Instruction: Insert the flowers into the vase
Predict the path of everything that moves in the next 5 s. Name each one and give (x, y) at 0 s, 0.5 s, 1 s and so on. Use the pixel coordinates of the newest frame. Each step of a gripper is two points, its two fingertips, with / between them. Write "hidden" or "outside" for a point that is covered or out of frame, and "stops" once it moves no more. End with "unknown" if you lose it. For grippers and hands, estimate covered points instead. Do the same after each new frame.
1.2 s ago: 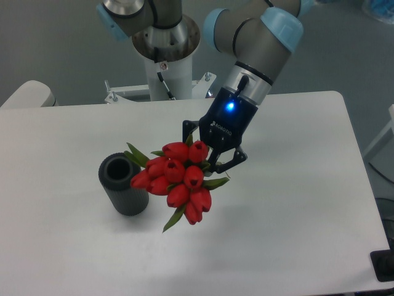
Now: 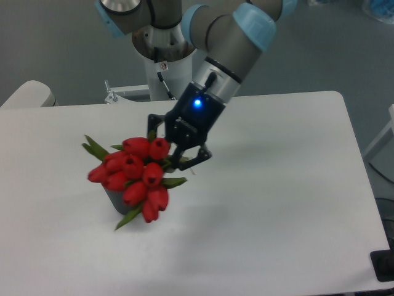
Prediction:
red tulip bouquet: (135, 174) (100, 159) (76, 145) (56, 133) (53, 139) (53, 147) (58, 150) (63, 151) (68, 154) (74, 160) (81, 162)
gripper: (156, 180)/(148, 175) (121, 172)/(114, 165) (85, 158)/(79, 150) (74, 154)/(70, 147) (67, 159)/(64, 154) (69, 162)/(66, 157) (77, 170)/(74, 165) (83, 169)/(81, 165) (83, 169)/(81, 165) (92, 175)/(89, 170) (96, 177)/(92, 170)

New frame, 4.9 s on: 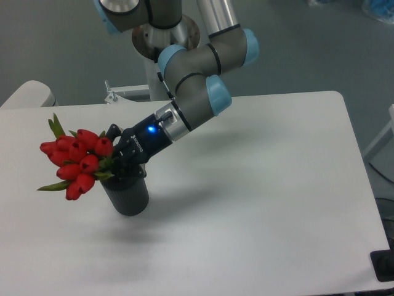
red tulip bouquet: (80, 162) (84, 163) (108, 163) (116, 158) stops
gripper: (95, 176)/(92, 170) (100, 179)/(95, 170) (111, 184)/(99, 165) (128, 188)/(108, 156) (132, 184)/(111, 154) (156, 180)/(133, 153) (213, 174)/(183, 152) (284, 167)/(247, 151) (330, 161)/(291, 148) (360, 156)/(324, 134) (372, 178)/(336, 154)

